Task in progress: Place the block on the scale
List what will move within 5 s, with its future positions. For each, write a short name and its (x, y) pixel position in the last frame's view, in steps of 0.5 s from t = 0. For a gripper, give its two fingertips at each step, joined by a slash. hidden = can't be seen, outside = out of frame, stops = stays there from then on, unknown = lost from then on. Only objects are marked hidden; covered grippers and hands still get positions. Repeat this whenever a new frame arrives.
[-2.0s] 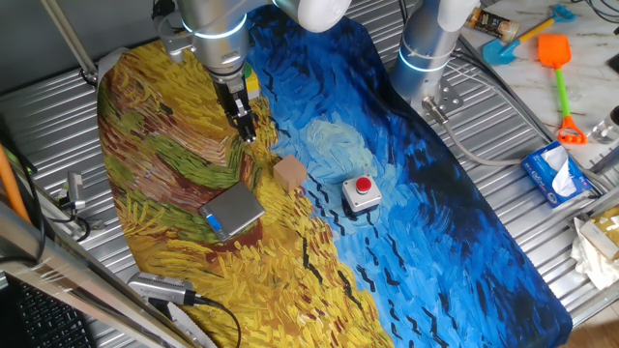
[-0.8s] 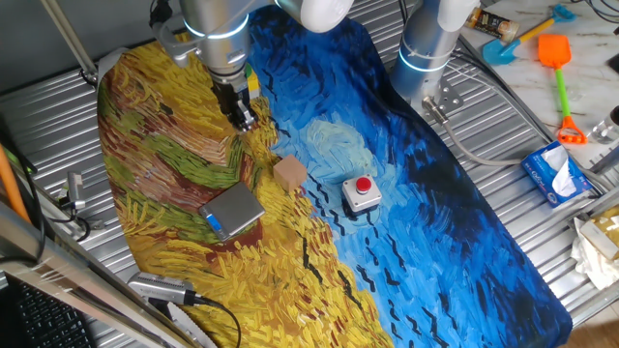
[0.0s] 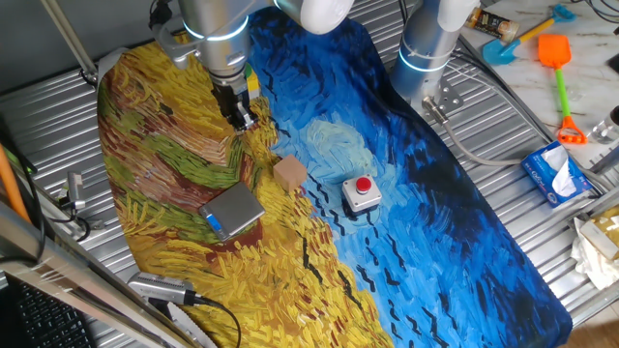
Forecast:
gripper: (240, 132)/(240, 132) (239, 136)/(239, 136) (240, 136)/(240, 136) (239, 136)/(239, 136) (239, 136)/(239, 136) (240, 135)/(240, 135) (239, 136)/(239, 136) (239, 136)/(239, 136) (241, 136)/(241, 136) (249, 136)/(249, 136) (255, 136)/(252, 132)

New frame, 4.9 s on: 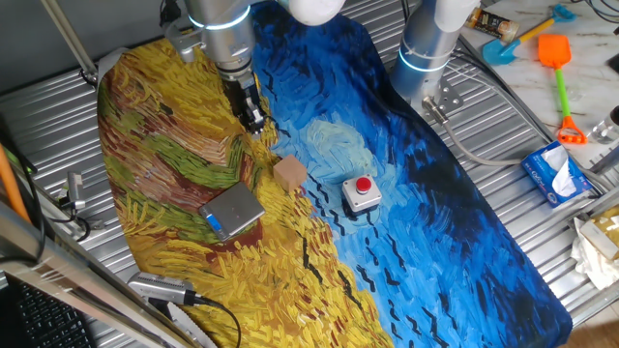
gripper: (254, 135)/(253, 134) (259, 138)/(251, 126) (260, 140)/(249, 124) (255, 135)/(253, 132) (254, 132)/(254, 132) (255, 132)/(255, 132) (254, 133)/(254, 133) (263, 139)/(263, 139) (276, 149)/(275, 148) (285, 162)/(271, 147) (291, 172)/(268, 147)

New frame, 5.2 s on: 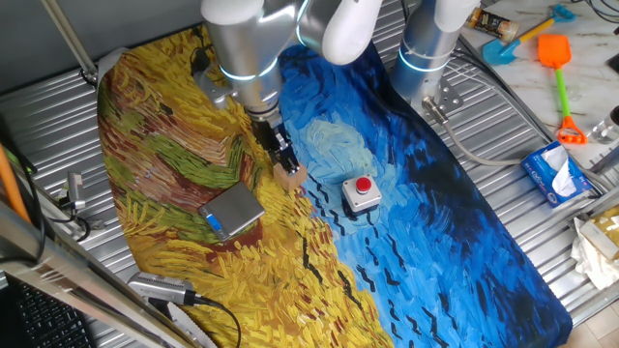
wooden block: (290, 173) (290, 173) (290, 173) (290, 173) (290, 173) (290, 173) (290, 173) (289, 172) (285, 169) (279, 167) (267, 170)
gripper: (291, 174)/(268, 149) (291, 177)/(268, 152) (292, 181)/(270, 156) (292, 183)/(274, 162) (292, 185)/(275, 165) (291, 185)/(276, 166) (290, 183)/(277, 167) (289, 181)/(276, 166) (286, 178)/(273, 162) (277, 176)/(265, 160) (261, 178)/(249, 161)

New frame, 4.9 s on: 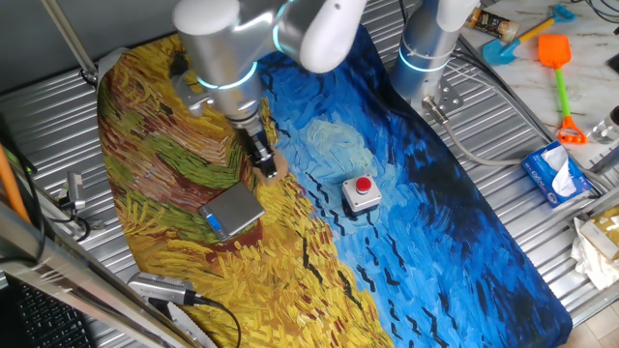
wooden block: (271, 168) (253, 176) (254, 176) (254, 176) (254, 176) (254, 176) (253, 176) (253, 176) (241, 181) (231, 190) (229, 195)
gripper: (267, 177)/(255, 161) (252, 184)/(240, 166) (253, 183)/(240, 166) (252, 184)/(239, 167) (252, 184)/(239, 167) (253, 183)/(239, 166) (252, 184)/(239, 167) (252, 184)/(238, 167) (243, 187)/(230, 170) (227, 201)/(214, 183) (227, 206)/(214, 188)

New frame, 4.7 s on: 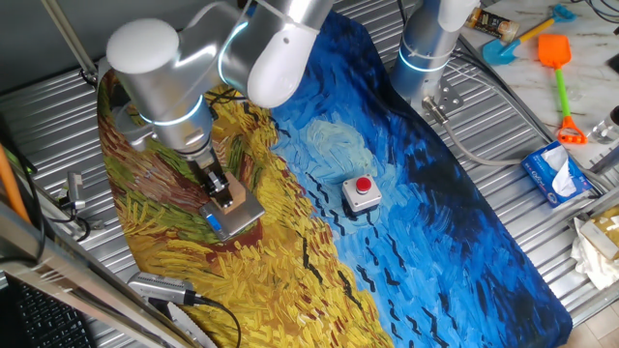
gripper: (226, 204)/(213, 186) (228, 207)/(215, 190) (232, 208)/(219, 191) (233, 211)/(220, 194) (234, 212)/(221, 195) (235, 212)/(220, 196) (235, 211)/(220, 196) (236, 212)/(218, 194) (236, 212)/(215, 191) (233, 207)/(212, 185) (232, 198)/(213, 175)

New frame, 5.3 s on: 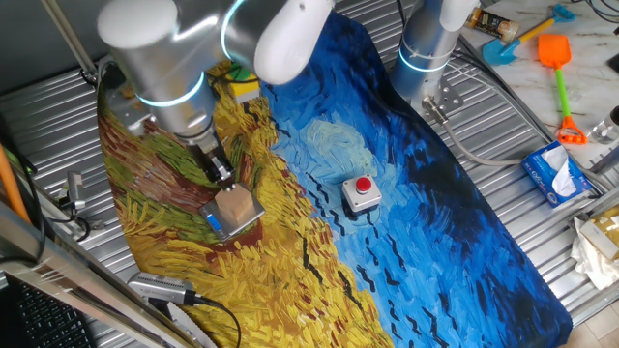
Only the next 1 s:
gripper: (232, 188)/(219, 172) (236, 173)/(236, 173) (254, 164)/(254, 164)

